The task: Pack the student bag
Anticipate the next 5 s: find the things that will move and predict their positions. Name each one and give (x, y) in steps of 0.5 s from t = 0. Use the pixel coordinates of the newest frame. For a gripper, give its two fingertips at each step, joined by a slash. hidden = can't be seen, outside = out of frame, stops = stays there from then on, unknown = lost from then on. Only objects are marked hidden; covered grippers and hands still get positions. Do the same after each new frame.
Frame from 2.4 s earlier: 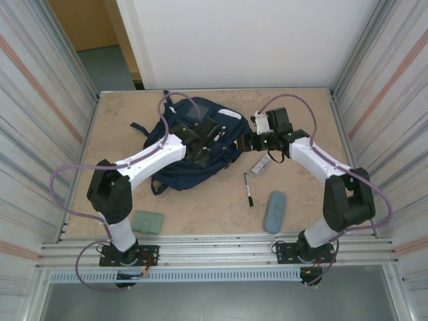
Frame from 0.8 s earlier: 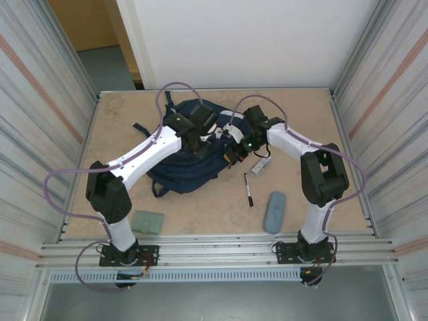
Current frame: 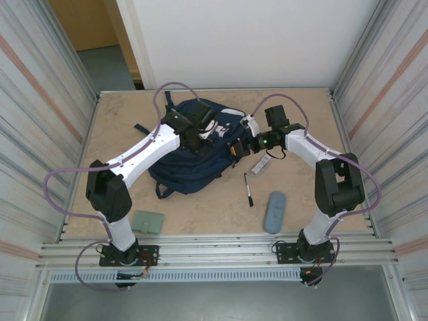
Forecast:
right gripper: (231, 148)/(234, 154) (226, 148)/(229, 153) (229, 150)/(231, 154) (219, 158)/(222, 162) (208, 166)/(211, 171) (209, 167)/(211, 172) (213, 166)/(215, 171) (214, 164)/(216, 169) (212, 163)/(215, 167) (208, 167)/(211, 172) (199, 174)/(202, 178)

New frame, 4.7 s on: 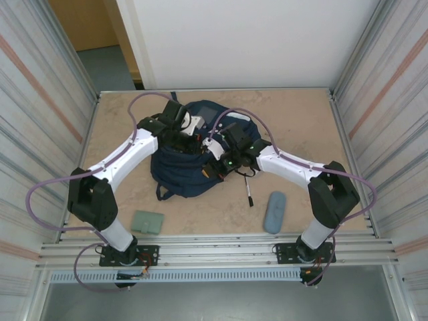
navy blue backpack: (201, 147) (201, 146) (202, 146) (204, 145) (204, 145) (204, 145) (204, 145) (205, 145) (206, 146) (207, 145) (209, 141)
left gripper: (204, 146)/(203, 150) (201, 148)/(199, 151) (205, 148)/(203, 152) (209, 149)/(208, 153) (212, 163)/(210, 168) (211, 179)/(210, 184) (209, 181)/(207, 187) (207, 178)/(206, 183) (209, 176)/(207, 180) (203, 172)/(202, 176) (199, 168)/(198, 173)
right gripper: (203, 172)/(207, 176) (195, 176)/(199, 181) (200, 177)/(203, 182) (204, 178)/(206, 183) (219, 164)/(220, 170) (228, 151)/(227, 158) (220, 155)/(220, 163) (217, 155)/(218, 163) (211, 157)/(218, 167) (215, 156)/(226, 166) (224, 147)/(237, 159)

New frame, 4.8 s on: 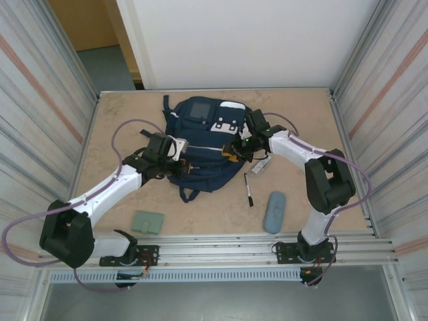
left gripper: (191, 167)/(191, 169) (210, 171)/(208, 178) (217, 175)/(216, 182) (207, 170)/(207, 176) (197, 164)/(199, 170) (195, 170)/(196, 176) (193, 176)/(194, 181) (198, 177)/(200, 182) (201, 174)/(202, 178) (202, 162)/(204, 166) (209, 159)/(211, 163)
right gripper: (223, 150)/(232, 160) (226, 142)/(245, 159) (217, 149)/(241, 162) (216, 151)/(238, 167) (215, 154)/(235, 171) (210, 153)/(228, 174) (204, 153)/(221, 176) (209, 156)/(221, 174) (218, 157)/(224, 166) (216, 150)/(219, 156) (211, 144)/(215, 150)

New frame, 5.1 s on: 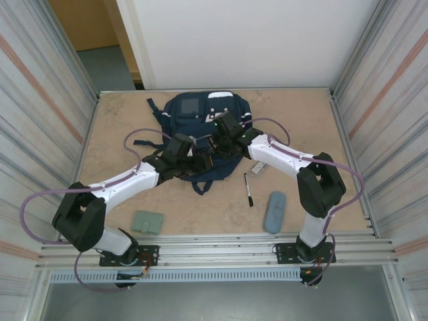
left gripper: (211, 159)/(213, 163) (206, 157)/(207, 160) (194, 159)/(196, 162) (190, 163)/(191, 166) (194, 162)/(195, 166) (193, 161)/(194, 165) (186, 159)/(187, 162) (191, 164)/(191, 168) (198, 165)/(198, 169) (202, 166)/(202, 171) (194, 167)/(195, 172)
right gripper: (211, 143)/(215, 149) (205, 143)/(209, 148) (205, 143)/(208, 148) (205, 141)/(209, 146) (203, 140)/(207, 145) (204, 139)/(207, 144) (213, 134)/(217, 138) (223, 130)/(231, 137) (214, 142)/(228, 151) (207, 152)/(225, 163) (204, 156)/(220, 165)

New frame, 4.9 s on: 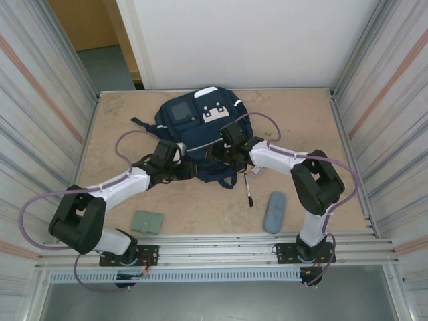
left gripper: (197, 168)/(197, 173) (184, 162)/(185, 167) (173, 165)/(175, 170) (176, 163)/(178, 167) (191, 153)/(192, 158) (210, 153)/(211, 159) (210, 149)/(211, 155) (205, 149)/(206, 154) (198, 151)/(199, 156) (197, 153)/(198, 157) (196, 154)/(197, 159)
right gripper: (207, 156)/(225, 165) (193, 157)/(199, 165) (194, 165)/(203, 171) (198, 153)/(204, 158) (203, 134)/(208, 140) (202, 133)/(207, 139) (200, 134)/(205, 140) (199, 134)/(204, 139) (199, 137)/(203, 142) (198, 141)/(203, 146) (198, 145)/(203, 150)

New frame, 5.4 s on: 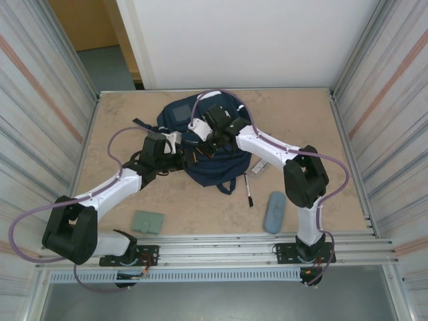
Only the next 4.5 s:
left gripper: (195, 155)/(196, 160) (200, 157)/(202, 163) (198, 159)/(199, 164) (200, 158)/(202, 163) (202, 157)/(203, 162) (201, 158)/(202, 162) (198, 159)/(199, 163) (187, 156)/(189, 160) (185, 160)/(186, 165) (203, 165)/(204, 170)

